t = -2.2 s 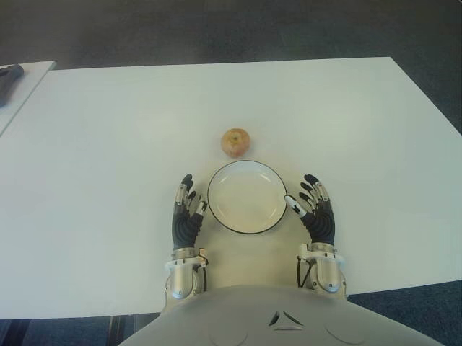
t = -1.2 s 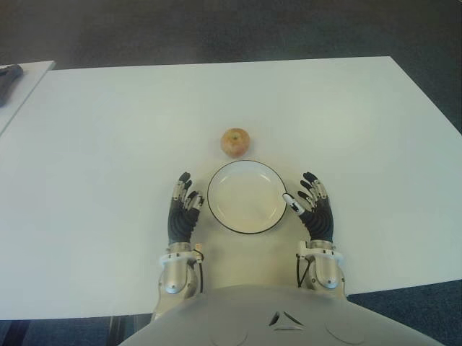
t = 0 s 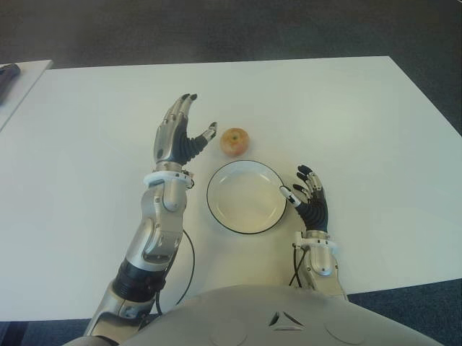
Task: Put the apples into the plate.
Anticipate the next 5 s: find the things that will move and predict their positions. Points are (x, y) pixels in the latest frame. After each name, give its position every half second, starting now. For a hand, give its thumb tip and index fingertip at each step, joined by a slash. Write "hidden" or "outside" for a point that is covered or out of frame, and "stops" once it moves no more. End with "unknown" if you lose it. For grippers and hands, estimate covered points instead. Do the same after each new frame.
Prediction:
left robot hand: (215, 123)/(196, 94) (241, 127)/(229, 99) (255, 137)/(248, 109) (259, 148)/(255, 122) (257, 151)/(255, 126) (256, 153)/(255, 128) (253, 152)/(253, 128) (252, 154)/(252, 128) stops

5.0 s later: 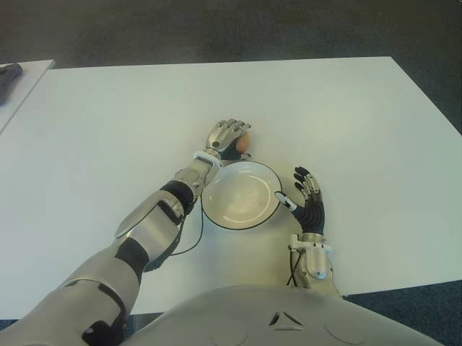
red-yellow apple: (235, 142) (235, 142) (233, 142) (232, 141) (230, 140) (231, 140) (232, 135) (235, 123) (238, 123) (242, 120) (245, 129)
left robot hand: (250, 156)/(251, 127) (250, 156)/(250, 128) (250, 157)/(247, 128) (249, 156)/(245, 128) (249, 154)/(243, 128) (249, 155)/(243, 128) (251, 151)/(245, 123) (254, 141)/(249, 110) (256, 141)/(252, 109) (260, 140)/(257, 105) (264, 150)/(261, 112)

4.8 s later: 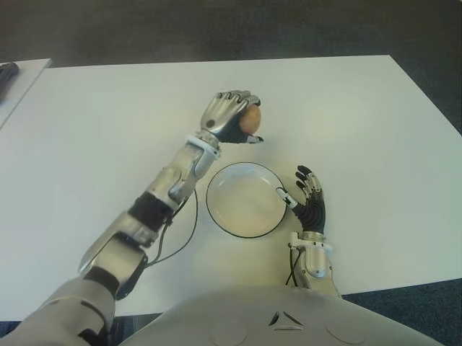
red-yellow apple: (244, 119) (246, 143) (239, 173) (235, 188) (233, 195) (234, 195) (236, 192) stops
left robot hand: (263, 140)/(260, 103) (265, 166)/(263, 126) (259, 195)/(256, 155) (256, 210)/(251, 172) (254, 216)/(248, 179) (254, 216)/(250, 179) (258, 211)/(252, 170) (263, 205)/(255, 160) (265, 201)/(256, 155) (265, 200)/(256, 154) (250, 183)/(232, 135)
right robot hand: (277, 188)/(298, 167) (277, 189)/(298, 167) (276, 189)/(299, 167) (276, 188)/(298, 166) (276, 187)/(297, 165) (276, 186)/(296, 164) (276, 183)/(294, 161) (275, 179)/(293, 157) (275, 175)/(291, 152) stops

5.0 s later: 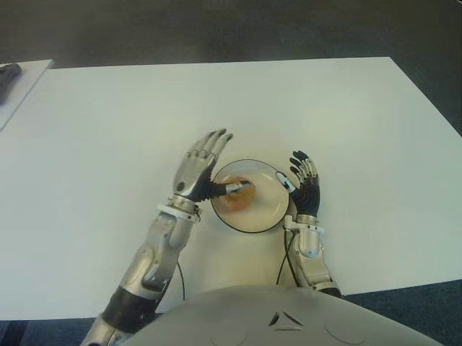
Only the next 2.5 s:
left robot hand: (250, 183)/(232, 135) (219, 175)/(194, 140) (208, 177)/(194, 154) (203, 177)/(194, 160) (202, 178)/(194, 163) (201, 180)/(193, 166)
right robot hand: (276, 172)/(294, 151) (276, 173)/(296, 152) (277, 177)/(296, 155) (278, 179)/(298, 157) stops

